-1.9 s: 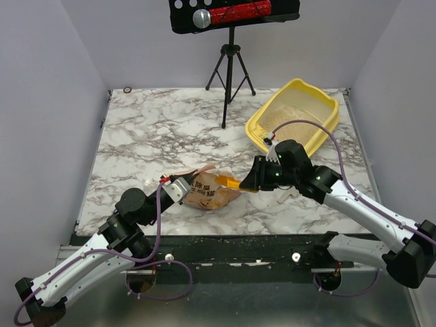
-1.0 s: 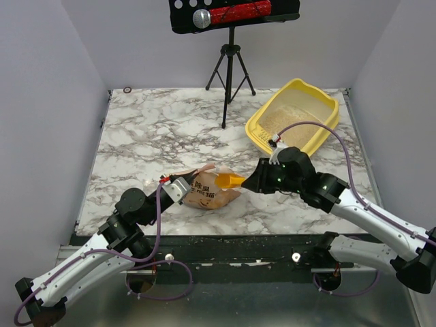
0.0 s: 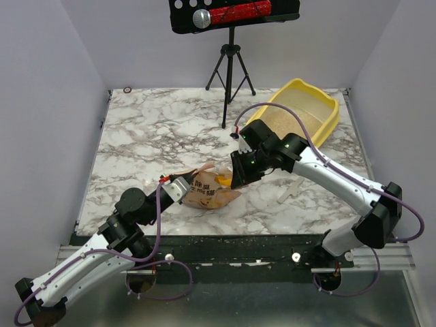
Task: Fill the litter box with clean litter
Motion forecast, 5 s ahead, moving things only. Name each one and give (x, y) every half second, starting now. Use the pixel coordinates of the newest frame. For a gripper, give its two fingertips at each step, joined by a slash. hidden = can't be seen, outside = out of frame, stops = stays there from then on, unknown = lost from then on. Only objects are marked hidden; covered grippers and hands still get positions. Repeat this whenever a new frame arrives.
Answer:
orange plastic scoop: (226, 181) (222, 185) (219, 188) (223, 189) (232, 188) (238, 186) (241, 188) (241, 186) (244, 175) (249, 149) (262, 117)
robot's left gripper: (198, 170)/(198, 170) (199, 172)/(199, 172) (202, 176)/(202, 176) (203, 177)/(203, 177) (204, 176)/(204, 176) (205, 176)/(205, 176) (204, 175)/(204, 175) (197, 170)/(197, 170) (190, 166)/(190, 166) (186, 164)/(186, 164) (186, 164)/(186, 164)
robot's right gripper: (233, 186)/(238, 184) (229, 194)/(232, 194) (226, 197)/(228, 197) (228, 196)/(229, 197) (242, 196)/(242, 196) (254, 195)/(253, 195) (258, 199)/(258, 200) (262, 199)/(261, 200) (266, 192)/(265, 193) (269, 171)/(268, 173) (274, 141)/(273, 142)

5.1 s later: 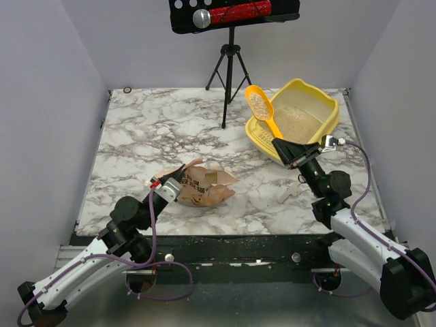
orange plastic scoop: (264, 112) (287, 113) (300, 122) (296, 114) (299, 110) (262, 108) (235, 128) (230, 140) (238, 150) (245, 151) (246, 150)
robot's right gripper: (276, 138)/(275, 139) (291, 127)/(291, 129) (296, 133)/(298, 138) (293, 125)/(297, 127) (299, 117)/(304, 118) (271, 115)/(277, 114) (242, 138)/(246, 137) (239, 148)/(243, 148) (239, 155)/(250, 153) (247, 152)/(257, 142) (243, 182)/(245, 166)

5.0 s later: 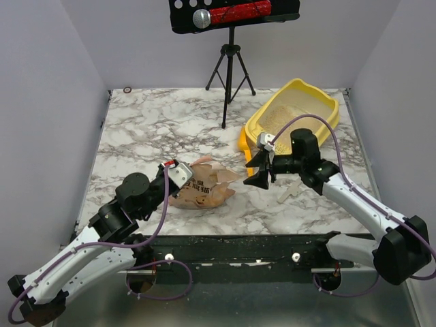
peach printed litter bag: (203, 185) (203, 185) (206, 182) (222, 173) (225, 172) (225, 173) (225, 173) (225, 173) (225, 172) (223, 171) (219, 173)
robot's left gripper: (191, 165)/(191, 165) (191, 165)/(191, 165) (199, 159)/(199, 159) (217, 149)/(217, 149) (185, 144)/(196, 158) (194, 161)/(203, 174) (191, 170)/(200, 184) (198, 158)/(206, 170) (211, 158)/(211, 159) (205, 158)/(205, 158) (202, 163)/(202, 163)
robot's right gripper: (243, 182)/(245, 166) (232, 188)/(232, 173) (229, 171)/(229, 171) (248, 151)/(248, 151) (251, 157)/(251, 157) (251, 158)/(251, 158) (250, 158)/(250, 158) (249, 159)/(249, 159) (249, 159)/(249, 159) (250, 159)/(257, 151) (253, 166)/(255, 154)

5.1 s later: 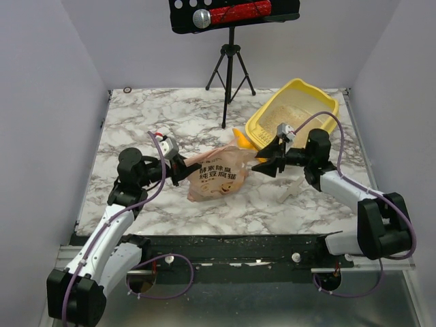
peach printed litter bag: (218, 173) (217, 175) (217, 175) (217, 175) (217, 175) (218, 175) (222, 179) (223, 188) (223, 197) (224, 203) (226, 201)
robot's left gripper: (202, 164)/(202, 164) (201, 167)/(201, 167) (201, 167)/(201, 167) (201, 167)/(201, 167) (201, 166)/(201, 166) (200, 167)/(200, 167) (199, 169)/(199, 169) (202, 175)/(202, 175) (202, 201)/(202, 201) (202, 201)/(202, 201) (202, 197)/(202, 197)
robot's right gripper: (252, 168)/(254, 156) (250, 163)/(250, 150) (246, 163)/(245, 155) (244, 162)/(242, 153) (241, 159)/(239, 153) (242, 160)/(242, 160) (252, 160)/(252, 160) (258, 181)/(258, 181) (260, 199)/(260, 199) (260, 195)/(262, 196) (242, 188)/(246, 180)

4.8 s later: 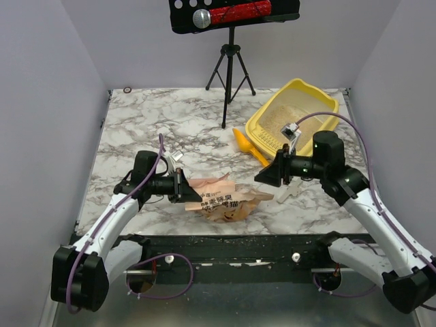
peach printed litter bag: (226, 201) (225, 201) (225, 201) (225, 200) (224, 199) (226, 197) (228, 198) (228, 197) (227, 196) (219, 197) (217, 196)
robot's left gripper: (202, 198)/(202, 198) (202, 197)/(202, 197) (202, 197)/(202, 197) (202, 197)/(202, 197) (199, 184)/(200, 185) (200, 183)/(204, 191) (214, 191)/(217, 204) (216, 196)/(219, 207) (211, 194)/(211, 194) (200, 194)/(200, 194) (197, 189)/(197, 189)
robot's right gripper: (255, 178)/(259, 173) (236, 205)/(237, 192) (233, 211)/(232, 197) (231, 210)/(231, 198) (233, 201)/(233, 201) (238, 197)/(238, 197) (239, 198)/(239, 198) (239, 198)/(239, 198) (239, 194)/(239, 194) (237, 192)/(237, 192) (255, 188)/(256, 180)

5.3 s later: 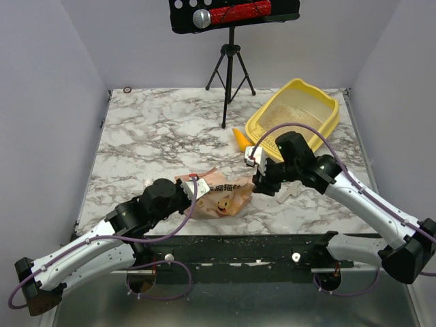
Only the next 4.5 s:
peach printed litter bag: (217, 196) (217, 196) (216, 196) (218, 189) (221, 181) (224, 191) (227, 193) (229, 194) (226, 191) (222, 190)
robot's left gripper: (196, 190)/(196, 190) (196, 190)/(196, 190) (196, 190)/(196, 190) (195, 190)/(195, 190) (200, 176)/(200, 176) (196, 181)/(201, 189) (206, 184)/(212, 197) (211, 189)/(211, 189) (201, 189)/(201, 189) (199, 190)/(199, 190)
robot's right gripper: (253, 191)/(254, 180) (245, 189)/(246, 177) (240, 193)/(240, 182) (238, 193)/(238, 193) (251, 174)/(251, 174) (252, 186)/(252, 186) (252, 186)/(252, 186) (252, 183)/(253, 175) (276, 148)/(287, 144) (288, 182)/(299, 188)

